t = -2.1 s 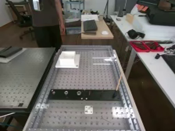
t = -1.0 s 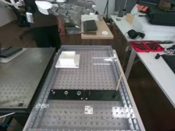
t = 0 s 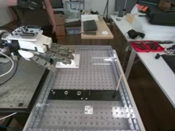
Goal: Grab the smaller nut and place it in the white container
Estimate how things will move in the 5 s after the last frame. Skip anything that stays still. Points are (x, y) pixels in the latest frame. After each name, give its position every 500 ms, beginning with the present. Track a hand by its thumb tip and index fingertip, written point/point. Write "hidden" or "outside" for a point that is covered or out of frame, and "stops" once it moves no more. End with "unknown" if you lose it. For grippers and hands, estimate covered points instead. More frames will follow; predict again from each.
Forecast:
five-fingered robot hand: (55, 71)/(70, 63) (54, 91)/(66, 83) (51, 103)/(64, 96) (51, 109)/(63, 102) (53, 110)/(65, 103) (55, 111)/(67, 103) (56, 111)/(67, 104) (56, 112)/(67, 104) (56, 112)/(67, 105) stops
human hand in black glove on the left: (37, 4)/(36, 8) (37, 14)/(36, 17) (36, 18)/(35, 22) (36, 20)/(35, 24) (37, 21)/(35, 25) (38, 22)/(36, 26) (38, 22)/(36, 27) (37, 22)/(36, 27) stops

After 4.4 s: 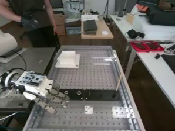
five-fingered robot hand: (56, 113)/(67, 105) (56, 113)/(67, 105) (56, 113)/(68, 106) (57, 113)/(68, 106) (58, 108)/(69, 101) (59, 103)/(70, 96) (65, 82)/(74, 75) (75, 59)/(81, 54) (79, 51)/(84, 47) (79, 54)/(84, 50) (79, 55)/(84, 51)
human hand in black glove on the left: (37, 22)/(37, 28) (38, 22)/(37, 28) (38, 23)/(37, 28) (38, 23)/(37, 28) (38, 18)/(37, 23) (38, 14)/(37, 19) (39, 9)/(37, 13) outside (47, 5)/(45, 9) (49, 6)/(48, 10) (50, 7)/(47, 10)
bare human hand on the right: (54, 32)/(55, 35) (54, 32)/(55, 35) (54, 32)/(55, 35) (54, 32)/(55, 35) (54, 32)/(55, 35) (54, 31)/(54, 34) (54, 30)/(54, 33) (56, 27)/(58, 29) outside (58, 25)/(59, 28) (58, 26)/(60, 28)

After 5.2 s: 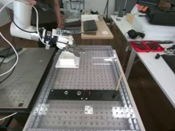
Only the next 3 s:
five-fingered robot hand: (79, 56)/(84, 52) (80, 55)/(85, 51) (80, 52)/(88, 46) (75, 39)/(93, 30) (77, 35)/(94, 26) (79, 37)/(95, 28) (79, 36)/(95, 27)
bare human hand on the right: (58, 26)/(60, 29) (71, 25)/(73, 25) (80, 24)/(83, 22) outside outside outside outside

